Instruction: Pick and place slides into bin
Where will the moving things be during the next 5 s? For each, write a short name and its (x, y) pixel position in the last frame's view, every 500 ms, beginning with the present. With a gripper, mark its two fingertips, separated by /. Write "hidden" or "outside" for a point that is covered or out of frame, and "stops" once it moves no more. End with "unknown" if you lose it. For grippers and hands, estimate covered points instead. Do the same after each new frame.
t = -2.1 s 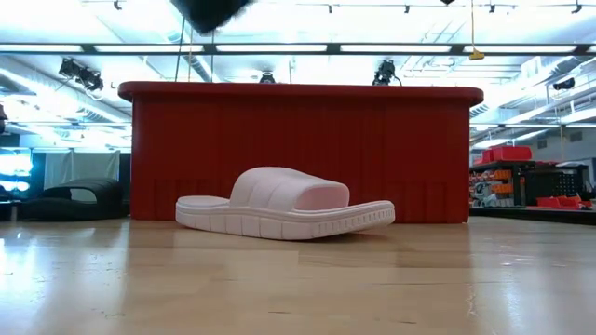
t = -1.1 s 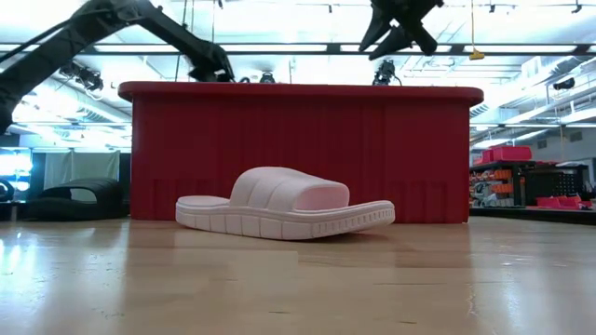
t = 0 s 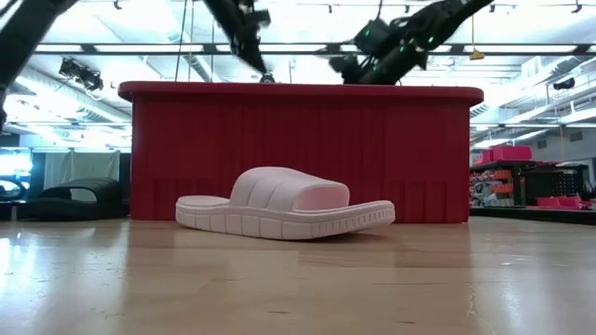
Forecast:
robot's left gripper: (264, 76)/(266, 75) (285, 5)/(286, 5) (285, 5)/(286, 5) (284, 8)/(284, 8) (284, 8)/(284, 8) (283, 2)/(283, 2) outside outside outside (178, 22)/(186, 13) (105, 47)/(113, 36)
robot's right gripper: (327, 118)/(333, 125) (325, 154)/(325, 154) (313, 179)/(313, 179) (325, 188)/(325, 188) (296, 190)/(296, 190) (289, 175)/(289, 175) (299, 196)/(299, 196) (280, 187)/(280, 187) (290, 92)/(290, 93) (324, 1)/(325, 2) outside/(350, 0)

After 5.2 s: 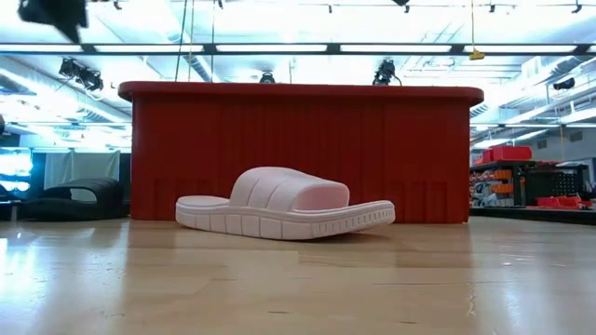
robot's left gripper: (80, 43)/(87, 29) (72, 127)/(76, 125) (80, 122)/(83, 120) (65, 127)/(79, 126) (83, 145)/(96, 143) (52, 98)/(65, 91) (70, 91)/(72, 81) (78, 105)/(66, 102) (76, 125)/(67, 133) (24, 165)/(8, 181) (26, 193)/(14, 210)

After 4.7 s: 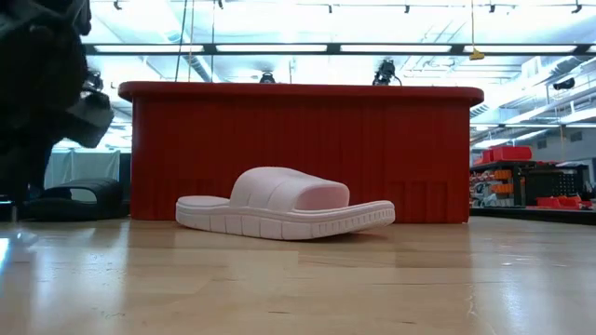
robot's left gripper: (35, 184)/(19, 200) (23, 204)/(13, 221) (36, 202)/(30, 219) (56, 178)/(51, 193) (56, 198)/(52, 215) (74, 207)/(74, 216) (76, 192)/(75, 194) outside outside (305, 115)/(307, 115) (326, 175)/(328, 176)

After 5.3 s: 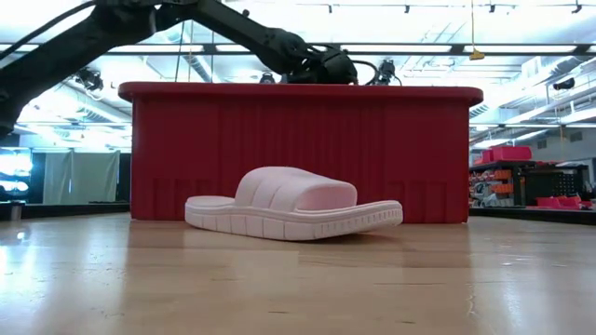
pink slide sandal: (293, 206) (293, 206) (293, 206) (293, 206) (297, 206) (326, 189) (331, 124) (307, 37) hidden hidden hidden
robot's left gripper: (336, 166)/(345, 172) (351, 132)/(366, 130) (323, 30)/outside (310, 53)/(332, 10) (259, 184)/(284, 176) (329, 184)/(347, 170) outside outside (326, 94)/(326, 94) (292, 166)/(292, 165) (255, 182)/(259, 181)

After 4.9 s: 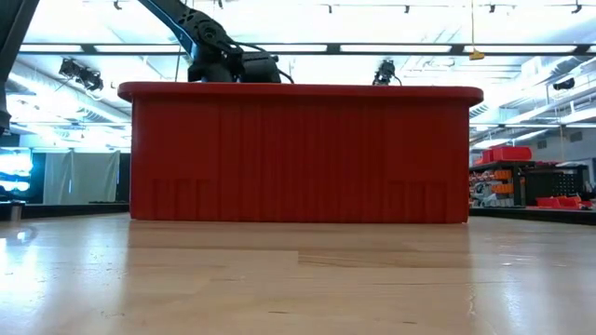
pink slide sandal: hidden hidden hidden hidden hidden hidden hidden hidden hidden (511, 28) (389, 72)
robot's left gripper: (255, 183)/(258, 181) (249, 171)/(267, 160) (229, 107)/(244, 100) outside outside outside outside outside outside outside outside
robot's right gripper: outside outside outside outside outside outside outside outside outside outside (345, 33)/(345, 34)

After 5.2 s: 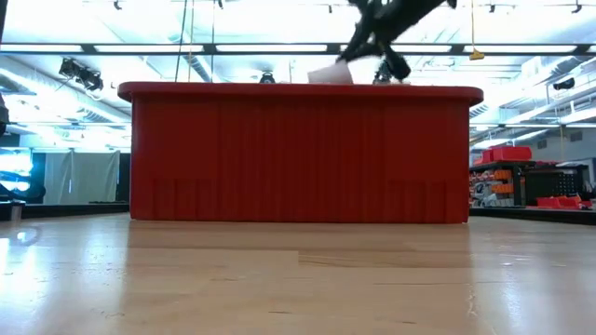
robot's left gripper: outside outside outside outside outside outside outside outside outside outside (128, 26)/(118, 10)
robot's right gripper: (337, 61)/(338, 62) (359, 139)/(360, 139) (359, 146)/(371, 155) (363, 112)/(376, 123) outside/(417, 0) outside outside outside outside/(470, 0) (491, 6)/(470, 34) (467, 53)/(452, 65)

